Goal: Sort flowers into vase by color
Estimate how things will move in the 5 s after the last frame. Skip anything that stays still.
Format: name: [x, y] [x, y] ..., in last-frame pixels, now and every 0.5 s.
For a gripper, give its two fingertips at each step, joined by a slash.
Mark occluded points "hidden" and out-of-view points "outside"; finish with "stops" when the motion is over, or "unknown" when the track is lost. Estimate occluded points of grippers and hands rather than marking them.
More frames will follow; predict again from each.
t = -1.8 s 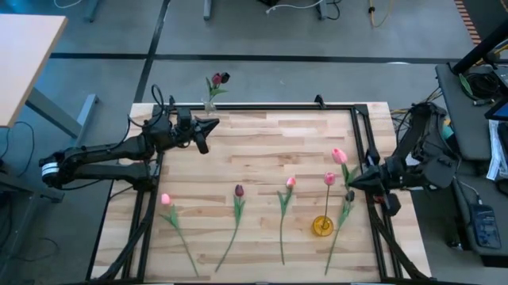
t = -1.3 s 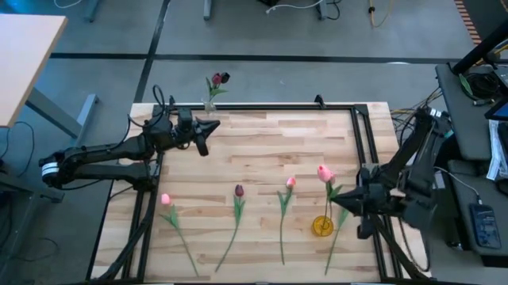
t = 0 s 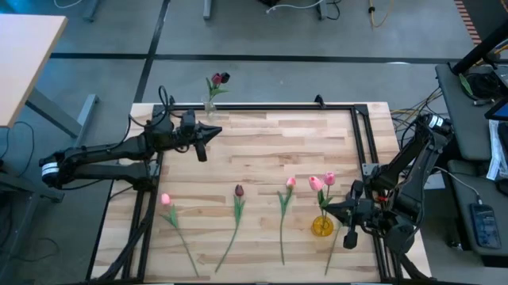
pink tulip with leaves: [321, 201] [318, 205] [311, 213] [306, 227] stops
dark red tulip: [236, 222] [236, 222] [236, 222] [236, 222] [236, 222] [236, 222] [236, 222] [235, 219] [232, 209] [221, 144] [203, 83]
robot's left gripper: [222, 129]/[222, 129] [222, 130]/[222, 130] [222, 130]/[222, 130] [223, 133]/[223, 133] [231, 169]/[231, 169] [232, 199]/[232, 199] [238, 202]/[244, 205] [238, 203]/[244, 204] [237, 195]/[237, 195] [241, 135]/[241, 135] [200, 70]/[200, 70]
robot's right gripper: [323, 207]/[323, 206] [322, 211]/[322, 210] [322, 216]/[322, 209] [325, 218]/[325, 212] [338, 202]/[338, 202] [351, 182]/[351, 182] [363, 163]/[363, 163] [368, 155]/[368, 155] [369, 151]/[369, 151] [369, 135]/[369, 135] [371, 123]/[371, 123]

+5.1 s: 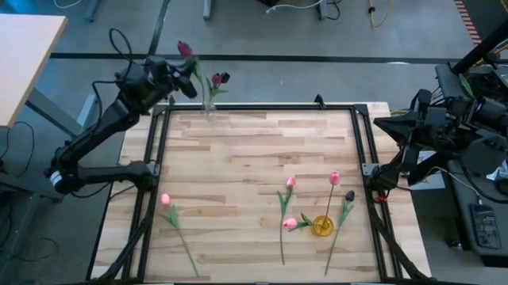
dark red tulip: [198, 75] [198, 61] [201, 73] [205, 81] [210, 82] [214, 83] stops
robot's left gripper: [195, 62]/[195, 62] [194, 44]/[194, 44] [200, 53]/[200, 53] [199, 74]/[199, 74] [197, 77]/[201, 79] [201, 99]/[204, 103] [211, 150]/[214, 153] [215, 193]/[218, 195] [220, 209]/[222, 212] [221, 221]/[221, 221] [202, 231]/[202, 231]
robot's right gripper: [371, 122]/[371, 122] [371, 121]/[371, 121] [373, 118]/[373, 118] [373, 118]/[373, 118] [373, 117]/[373, 117] [373, 119]/[373, 119] [367, 130]/[367, 130] [365, 148]/[365, 148] [370, 179]/[370, 179] [328, 197]/[328, 197] [302, 173]/[302, 173]

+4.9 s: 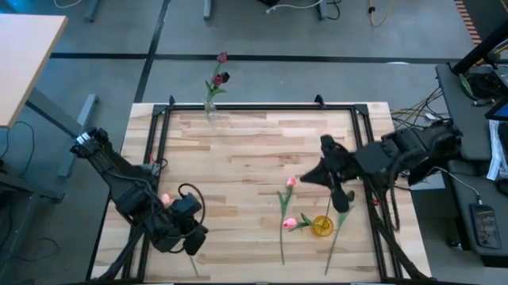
pink tulip with leaves: [177, 228] [177, 228] [177, 228] [177, 228] [177, 228] [177, 228] [180, 225] [185, 220] [225, 184] [266, 168] [307, 169]
robot's left gripper: [207, 231]/[207, 231] [200, 226]/[200, 226] [206, 219]/[206, 219] [209, 211]/[209, 211] [183, 219]/[183, 219] [172, 219]/[179, 219] [170, 217]/[178, 217] [186, 209]/[186, 209] [226, 177]/[226, 177] [270, 164]/[270, 164] [311, 169]/[311, 169]
robot's right gripper: [302, 180]/[302, 180] [292, 161]/[292, 161] [292, 141]/[292, 141] [301, 140]/[301, 140] [314, 137]/[314, 137] [314, 137]/[314, 137] [314, 137]/[314, 137] [313, 137]/[313, 137] [315, 133]/[315, 133] stops

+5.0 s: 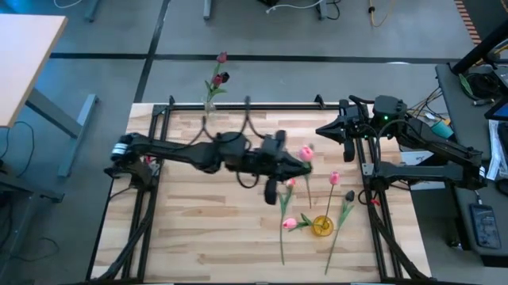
pink tulip with leaves: [307, 169] [315, 180] [322, 191] [329, 202] [325, 205] [321, 206] [319, 206] stops
robot's left gripper: [311, 169]/[311, 169] [335, 185]/[335, 185] [340, 192]/[340, 192] [336, 197]/[336, 197] [332, 200]/[332, 202] [328, 197]/[326, 204] [323, 196]/[321, 204] [320, 194]/[317, 206] [320, 182]/[316, 196] [318, 174]/[317, 178] [294, 151]/[294, 151]
robot's right gripper: [316, 131]/[316, 131] [316, 131]/[316, 131] [316, 130]/[316, 130] [316, 130]/[316, 130] [316, 129]/[316, 129] [316, 129]/[316, 129] [316, 129]/[316, 129] [316, 129]/[316, 129] [316, 129]/[316, 129] [317, 135]/[317, 135] [334, 141]/[334, 141]

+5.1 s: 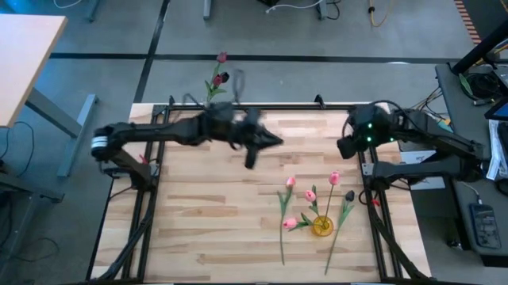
black tulip: [340, 226] [340, 226] [340, 226] [340, 226] [340, 226] [340, 226] [340, 226] [339, 225] [336, 225] [334, 224] [329, 208]
leafless pink tulip: [330, 196] [330, 196] [333, 200] [337, 208] stops
robot's left gripper: [283, 142]/[283, 142] [250, 114]/[250, 114] [242, 103]/[242, 103] [240, 100]/[240, 100] [240, 101]/[240, 101] [239, 102]/[239, 102] [237, 99]/[237, 99] [236, 99]/[236, 99] stops
robot's right gripper: [338, 147]/[338, 147] [339, 175]/[339, 175] [343, 189]/[343, 189] [345, 192]/[350, 194] [349, 186]/[351, 187] [347, 197]/[347, 197] [348, 205]/[349, 206] [348, 208]/[356, 211] [344, 211]/[351, 213] [339, 213]/[342, 214] [337, 200]/[338, 200]

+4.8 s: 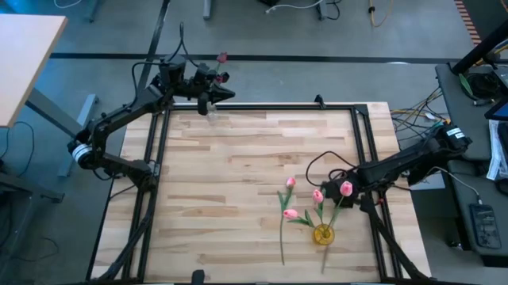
black tulip: [333, 223] [323, 185] [313, 146] [280, 117] [237, 97] [223, 89] [222, 87] [219, 85] [206, 74] stops
robot's left gripper: [234, 95]/[234, 95] [234, 97]/[234, 97] [233, 98]/[233, 98] [225, 89]/[225, 89] [206, 91]/[206, 91] [214, 97]/[213, 101] [222, 91]/[221, 95] [224, 90]/[223, 91] [212, 77]/[212, 77] [194, 58]/[194, 58] [200, 68]/[200, 68]
robot's right gripper: [337, 208]/[337, 208] [339, 180]/[339, 180] [323, 139]/[323, 139] [279, 110]/[279, 110] [236, 92]/[237, 92] [223, 81]/[223, 81] [222, 80]/[222, 80] [221, 80]/[221, 80] [220, 81]/[224, 76] stops

